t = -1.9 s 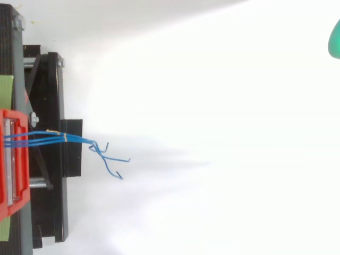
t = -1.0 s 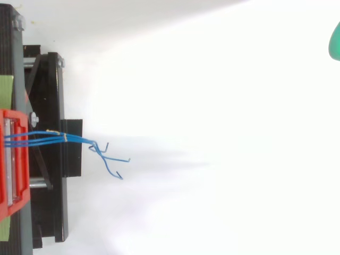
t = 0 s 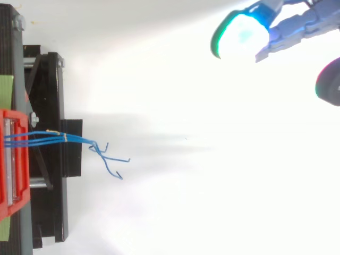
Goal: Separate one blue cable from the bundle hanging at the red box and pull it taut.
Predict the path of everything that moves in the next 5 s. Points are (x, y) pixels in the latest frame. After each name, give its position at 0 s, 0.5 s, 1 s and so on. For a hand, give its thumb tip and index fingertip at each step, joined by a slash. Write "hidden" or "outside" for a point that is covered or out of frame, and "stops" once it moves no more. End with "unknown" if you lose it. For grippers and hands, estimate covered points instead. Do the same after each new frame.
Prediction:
blue cable: (71, 136) (71, 136) (71, 136) (71, 136) (71, 136) (71, 136) (72, 138) (75, 143) (89, 138) (99, 138) (102, 143)
blue cable: (70, 139) (70, 139) (70, 139) (70, 139) (70, 139) (70, 139) (71, 141) (74, 146) (88, 140) (100, 141) (104, 147)
blue cable: (63, 141) (63, 141) (63, 141) (63, 141) (63, 141) (63, 141) (64, 143) (66, 146) (77, 140) (88, 141) (94, 147)
five-fingered robot hand: (317, 96)/(226, 56) (239, 109)/(168, 70) (160, 127)/(112, 91) (134, 148)/(90, 122) (120, 158)/(74, 137) (111, 164)/(66, 144) (112, 176)/(68, 156) (113, 183)/(69, 167) (117, 160)/(73, 152) (112, 156)/(76, 151) (112, 164)/(81, 158)

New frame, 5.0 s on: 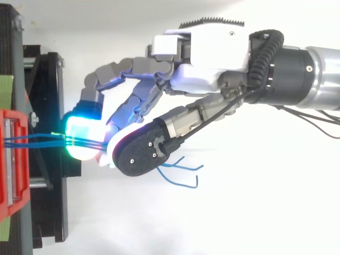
blue cable: (102, 143) (103, 144) (104, 148) (103, 156) (102, 163) (100, 163) (99, 164) (98, 163) (100, 159) (101, 156) (99, 161)
blue cable: (104, 147) (104, 148) (104, 152) (105, 161) (105, 168) (104, 171) (103, 173) (103, 173) (104, 170) (105, 166) (103, 171)
blue cable: (94, 147) (94, 148) (94, 153) (94, 161) (94, 168) (94, 170) (95, 173) (90, 176) (76, 180) (62, 185) (62, 186)
five-fingered robot hand: (112, 164)/(81, 158) (113, 169)/(85, 159) (116, 177)/(89, 164) (123, 190)/(94, 173) (128, 201)/(99, 182) (127, 201)/(102, 185) (126, 202)/(106, 188) (125, 199)/(107, 188) (123, 192)/(102, 183) (122, 184)/(98, 177) (115, 180)/(96, 182)

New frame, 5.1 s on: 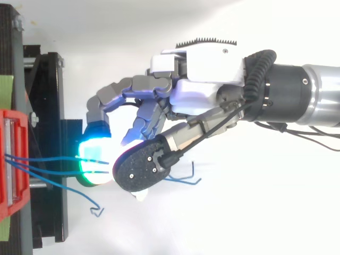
blue cable: (99, 161) (100, 166) (97, 167) (99, 168) (103, 166) (99, 164) (98, 159) (100, 159) (101, 160) (98, 154) (93, 135)
blue cable: (102, 172) (101, 177) (100, 178) (101, 180) (106, 181) (99, 179) (97, 174) (100, 181) (101, 185) (98, 186) (91, 172)
blue cable: (62, 186) (61, 189) (61, 190) (59, 189) (59, 189) (59, 184) (60, 181) (55, 194) (52, 200) (52, 200) (52, 196)
five-fingered robot hand: (113, 179)/(96, 183) (119, 190)/(98, 187) (121, 196)/(98, 188) (127, 204)/(102, 191) (131, 208)/(107, 192) (133, 212)/(111, 193) (132, 210)/(116, 191) (123, 196)/(112, 192) (121, 196)/(109, 193) (129, 198)/(108, 186) (110, 141)/(104, 161)

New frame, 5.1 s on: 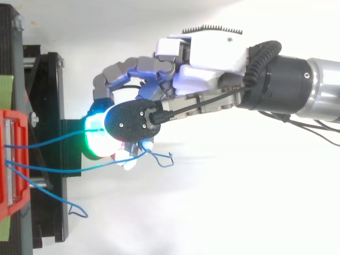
blue cable: (92, 131) (91, 136) (89, 141) (91, 146) (102, 151) (96, 151) (94, 150) (94, 152) (95, 151) (97, 148) (99, 144)
blue cable: (89, 169) (87, 170) (85, 172) (89, 174) (106, 176) (100, 169) (95, 169) (98, 169) stops
blue cable: (53, 195) (53, 195) (53, 195) (54, 195) (54, 196) (54, 195) (54, 195) (53, 194) (52, 191) (52, 187) (52, 182)
five-fingered robot hand: (105, 126)/(103, 156) (106, 139)/(101, 159) (107, 151)/(100, 162) (108, 162)/(99, 166) (108, 168)/(100, 171) (108, 168)/(100, 171) (109, 167)/(100, 171) (112, 169)/(104, 171) (119, 168)/(112, 168) (127, 164)/(119, 161) (135, 160)/(127, 154)

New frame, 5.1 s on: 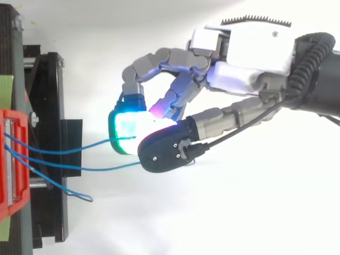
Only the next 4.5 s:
blue cable: (100, 143) (108, 140) (116, 137) (116, 137) (108, 139) (106, 140) stops
blue cable: (100, 170) (112, 172) (124, 174) (122, 176) (111, 181) (104, 165) (104, 167) stops
blue cable: (52, 181) (53, 182) (54, 182) (58, 182) (50, 185) (60, 181) (58, 182) stops
five-fingered robot hand: (137, 159)/(128, 153) (135, 157)/(126, 154) (134, 154)/(125, 154) stops

